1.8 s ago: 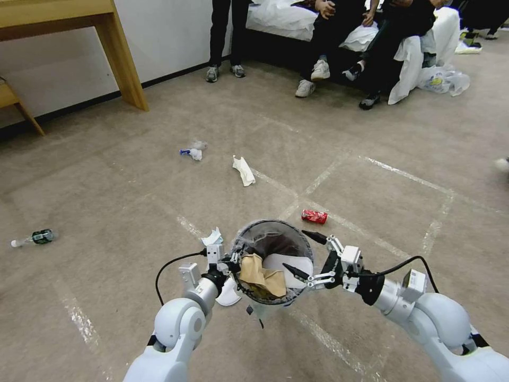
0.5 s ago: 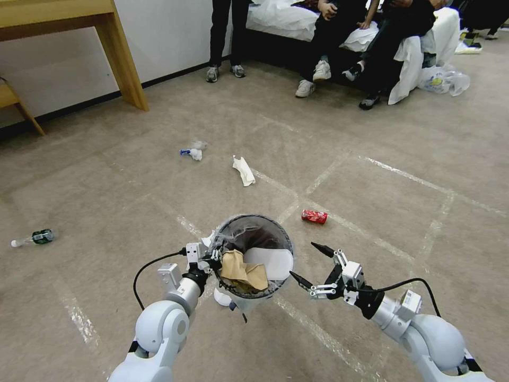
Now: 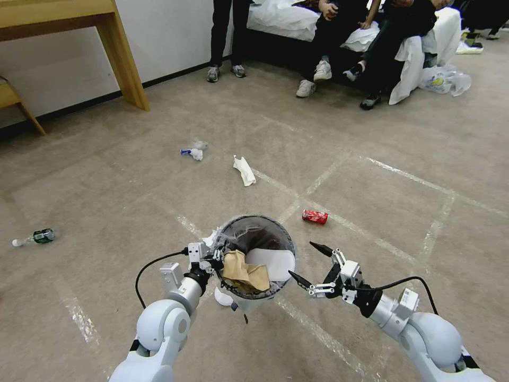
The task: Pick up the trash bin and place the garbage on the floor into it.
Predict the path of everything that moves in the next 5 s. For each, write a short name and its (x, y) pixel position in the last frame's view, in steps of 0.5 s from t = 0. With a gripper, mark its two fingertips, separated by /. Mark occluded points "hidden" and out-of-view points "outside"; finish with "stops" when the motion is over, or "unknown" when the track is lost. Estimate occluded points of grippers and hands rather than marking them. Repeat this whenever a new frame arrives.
mesh trash bin with liner: (255, 262) (255, 261) (253, 260) (245, 260) (246, 264) (244, 262) (243, 259) (242, 256) (235, 258) (229, 259) (223, 260)
white slipper: (246, 288) (256, 286) (256, 286) hidden (276, 283) (285, 284) (293, 284) (302, 285) stops
robot's left gripper: (224, 243)/(225, 243) (225, 242)/(225, 242) (223, 242)/(223, 242) (215, 242)/(215, 242) (214, 244)/(215, 244) (214, 241)/(214, 241) (213, 242)/(214, 242) (210, 238)/(210, 238) (202, 238)/(202, 238) (193, 242)/(194, 241) (192, 244)/(193, 244)
robot's right gripper: (313, 244)/(291, 272) (314, 241)/(293, 269) (315, 239)/(294, 266) (317, 236)/(295, 263) (321, 234)/(299, 260) (322, 234)/(300, 260) (328, 235)/(305, 259) (339, 241)/(316, 262) (340, 248)/(318, 270) (349, 251)/(323, 265) (359, 251)/(330, 262)

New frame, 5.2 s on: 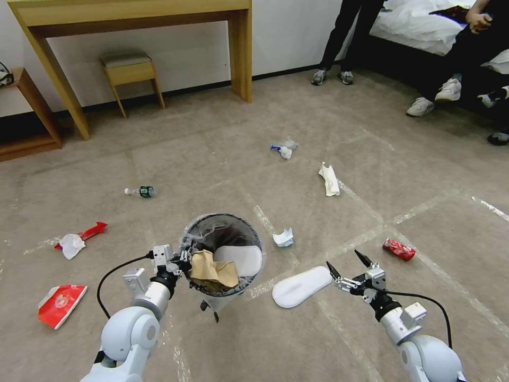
mesh trash bin with liner: (222, 259) (222, 256) (220, 251) (220, 251) (221, 251) (226, 253) (232, 255) (235, 257) (232, 256) (230, 254) (227, 252)
white slipper: (302, 286) (308, 319) (313, 349) stops
robot's left gripper: (191, 243)/(191, 243) (191, 240)/(192, 240) (190, 237)/(190, 237) (189, 236)/(190, 236) (191, 237)/(191, 237) (195, 238)/(195, 238) (201, 238)/(202, 238) (203, 239)/(204, 239) (201, 239)/(202, 239) (198, 236)/(199, 236) (196, 235)/(197, 235)
robot's right gripper: (357, 252)/(329, 263) (351, 254)/(324, 266) (345, 260)/(319, 276) (348, 282)/(325, 301) (341, 297)/(321, 317) (353, 294)/(339, 318) (353, 292)/(343, 319) (351, 300)/(345, 330) (327, 308)/(323, 339) (308, 311)/(306, 343) (303, 317)/(304, 348)

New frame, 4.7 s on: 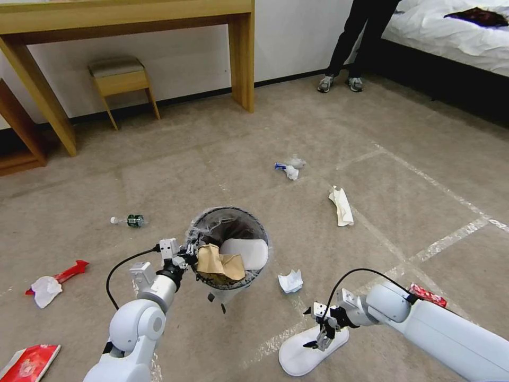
robot's right gripper: (306, 313)/(305, 344) (307, 321)/(309, 352) (320, 338)/(324, 371) (316, 340)/(320, 372) (311, 334)/(314, 365) (313, 332)/(316, 362) (313, 333)/(315, 360) (312, 336)/(313, 349) (313, 342)/(313, 342) (314, 340)/(314, 341) (318, 334)/(318, 334)

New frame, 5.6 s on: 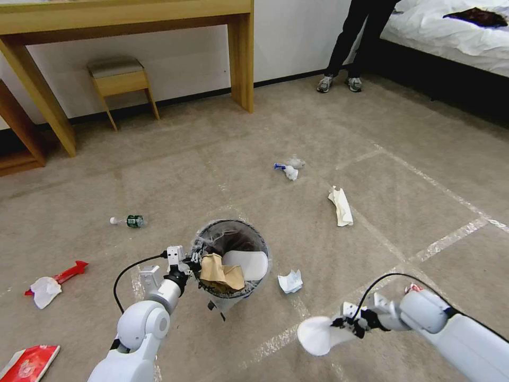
mesh trash bin with liner: (231, 263) (231, 266) (234, 269) (239, 272) (244, 275) (249, 275) (253, 276) (255, 280) (256, 280) (259, 281) (265, 280)
white slipper: (329, 333) (315, 289) (302, 251) (288, 240) (275, 236) (264, 253) (255, 268) (258, 271) (260, 269) (260, 264) (259, 262)
robot's left gripper: (202, 246)/(202, 245) (204, 249)/(204, 249) (205, 250)/(206, 250) (210, 254)/(211, 254) (218, 254)/(218, 254) (223, 253)/(223, 253) (227, 253)/(227, 253) (230, 258)/(230, 258) (229, 258)/(230, 258) (233, 257)/(233, 257) (237, 256)/(238, 256)
robot's right gripper: (333, 322)/(333, 322) (320, 280)/(320, 280) (304, 246)/(304, 246) (289, 230)/(289, 230) (269, 227)/(269, 227) (253, 243)/(252, 243) (245, 266)/(245, 266) (253, 264)/(253, 264) (259, 260)/(259, 260) stops

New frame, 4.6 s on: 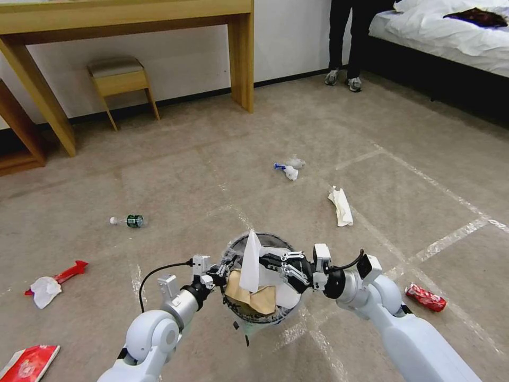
white slipper: (259, 263) (259, 262) (248, 274) (253, 285) (258, 295) stops
robot's right gripper: (257, 257)/(257, 257) (258, 256)/(258, 257) (261, 251)/(259, 270) (267, 244)/(264, 278) (269, 243)/(266, 277) (280, 237)/(276, 270) (310, 235)/(303, 264) (338, 244)/(328, 270) (359, 259)/(345, 282) (366, 263)/(351, 286) (374, 264)/(358, 287)

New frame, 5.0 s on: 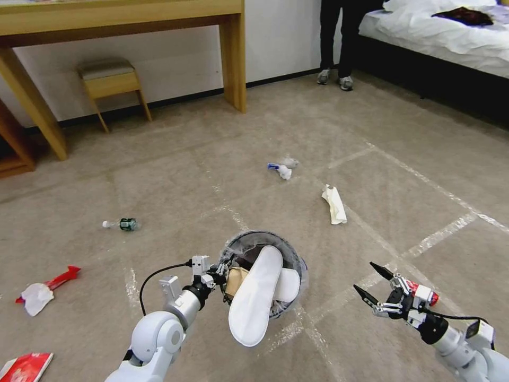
robot's right gripper: (374, 264)/(358, 287) (377, 262)/(361, 283) (381, 259)/(365, 280) (384, 261)/(367, 281) (385, 258)/(367, 276) (384, 260)/(366, 278) (383, 259)/(365, 278) (380, 259)/(364, 278) (380, 259)/(364, 278) (381, 259)/(365, 278) (386, 257)/(369, 276)

